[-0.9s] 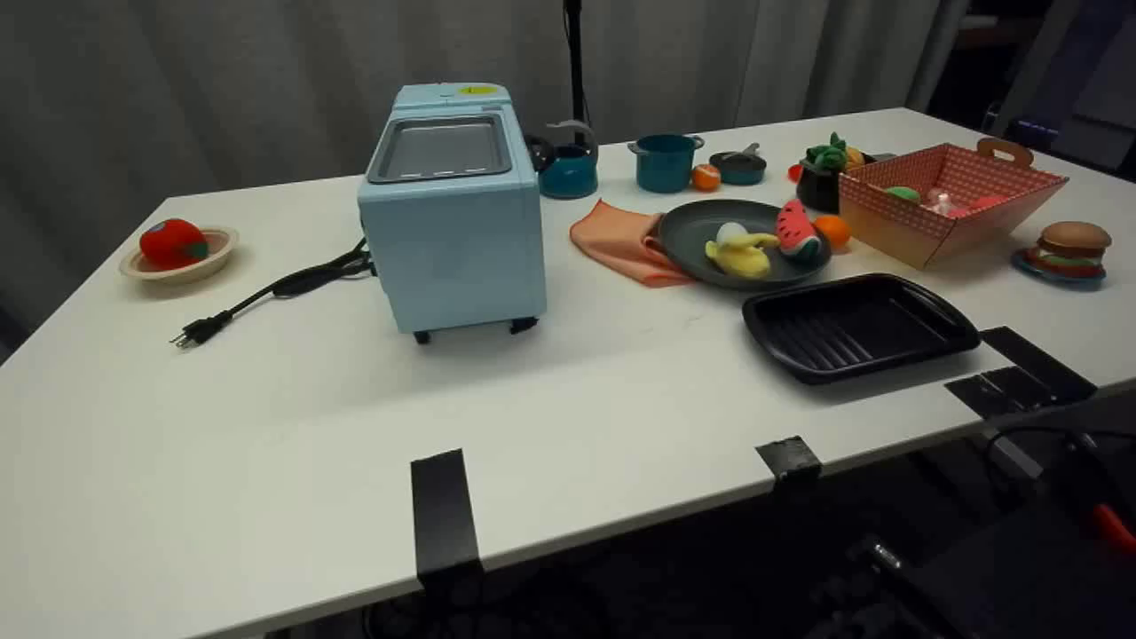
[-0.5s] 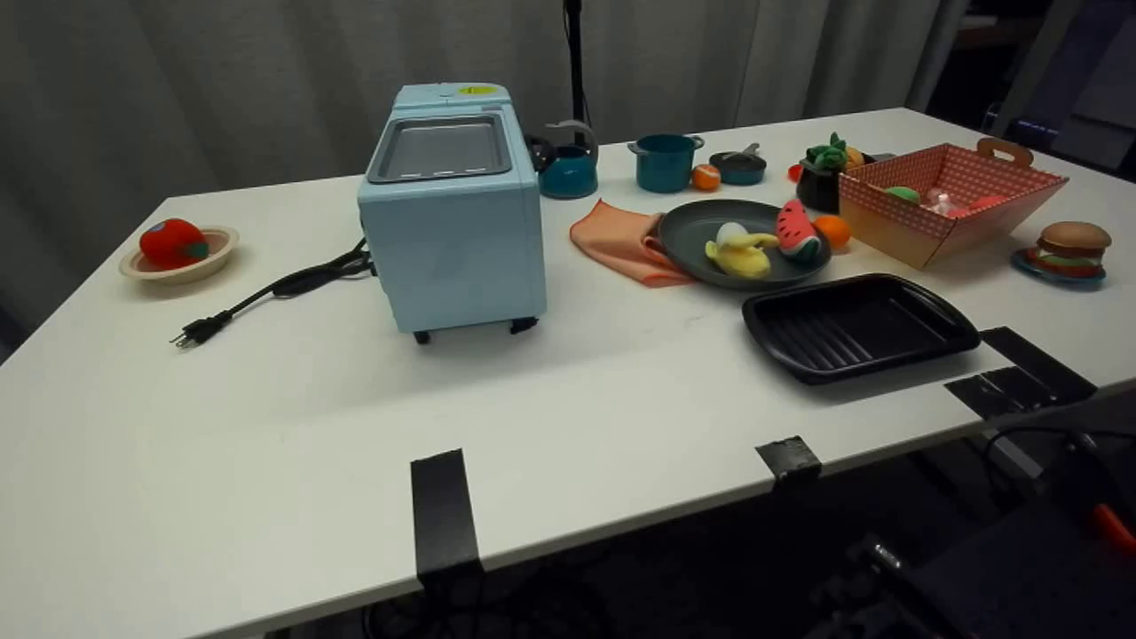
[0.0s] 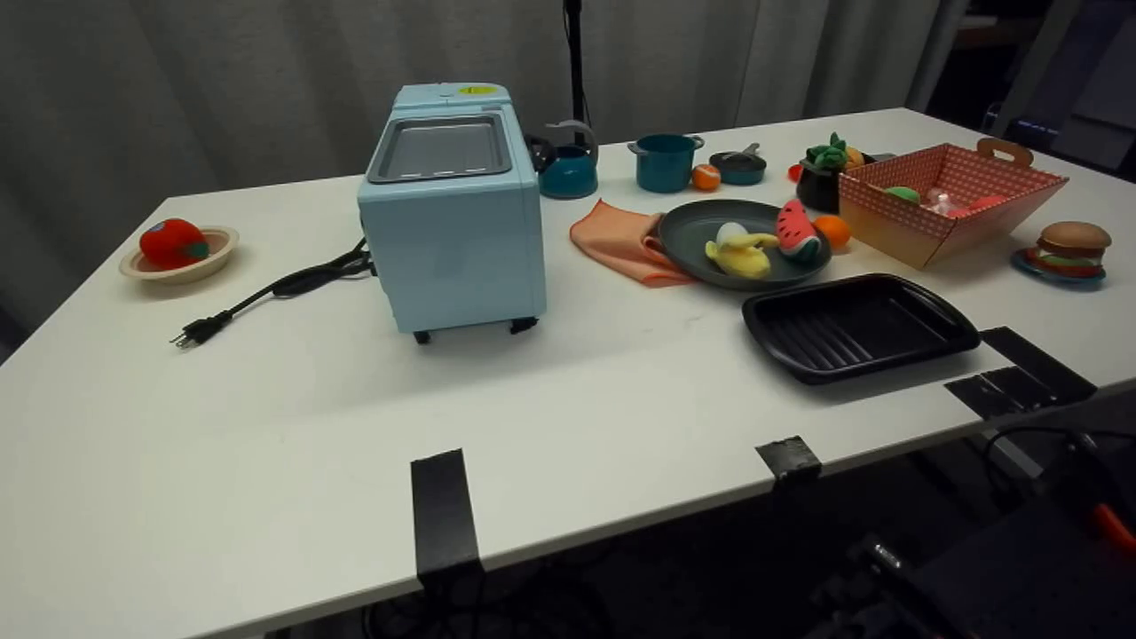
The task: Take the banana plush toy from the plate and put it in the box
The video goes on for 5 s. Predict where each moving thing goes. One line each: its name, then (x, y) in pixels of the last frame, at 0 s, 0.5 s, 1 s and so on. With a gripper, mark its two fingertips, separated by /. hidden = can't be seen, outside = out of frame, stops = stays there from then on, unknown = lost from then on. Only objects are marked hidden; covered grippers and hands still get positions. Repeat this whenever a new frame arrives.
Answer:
banana plush toy: (740, 252) (740, 252) (740, 252) (740, 252) (740, 252) (740, 252) (740, 252) (740, 252) (736, 251) (724, 246) (712, 235)
gripper: outside outside outside outside outside (802, 112)/(734, 119) (790, 178)/(722, 189) (806, 218)/(740, 235) (813, 258)/(748, 276) (779, 277)/(747, 286) (769, 269)/(751, 274)

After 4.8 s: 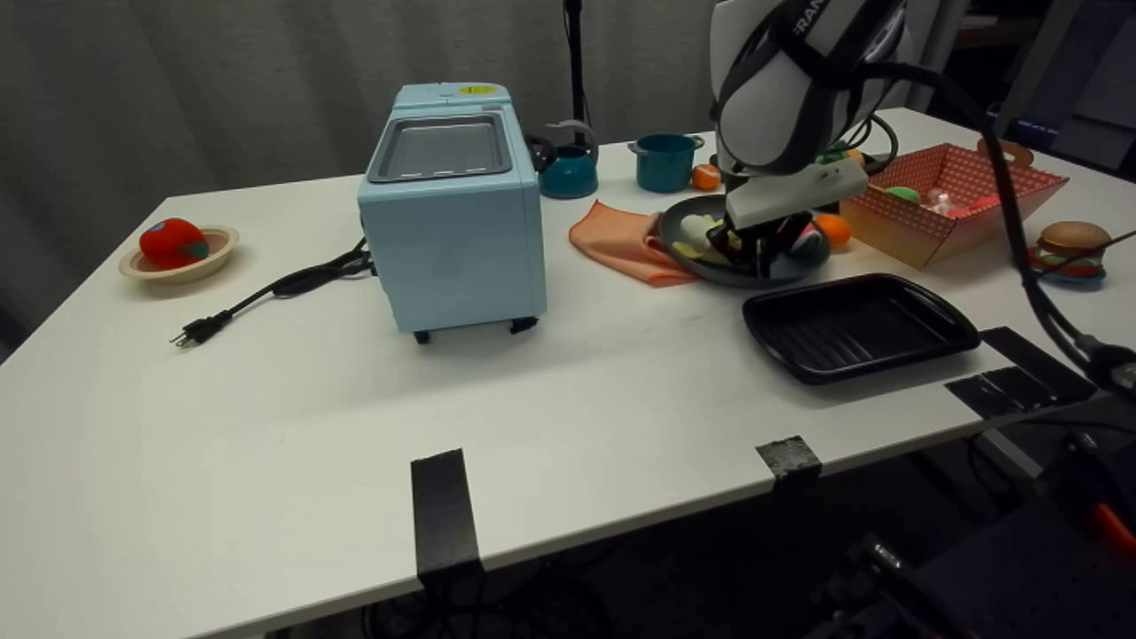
banana plush toy: (715, 240) (707, 228) (706, 221) (704, 214) (701, 206) (764, 177) (827, 148) (888, 123) (929, 154) (970, 184) (964, 190)
watermelon slice plush toy: (802, 233) (789, 221) stops
gripper: (764, 277)/(753, 280) (783, 255)/(744, 267) (775, 231)/(717, 247) (747, 223)/(701, 234) (716, 222)/(702, 225) (725, 198)/(720, 199) (793, 131)/(787, 132) (918, 145)/(911, 147) (1030, 154)/(1001, 164) (1119, 94)/(1032, 127) (1122, 66)/(1025, 96)

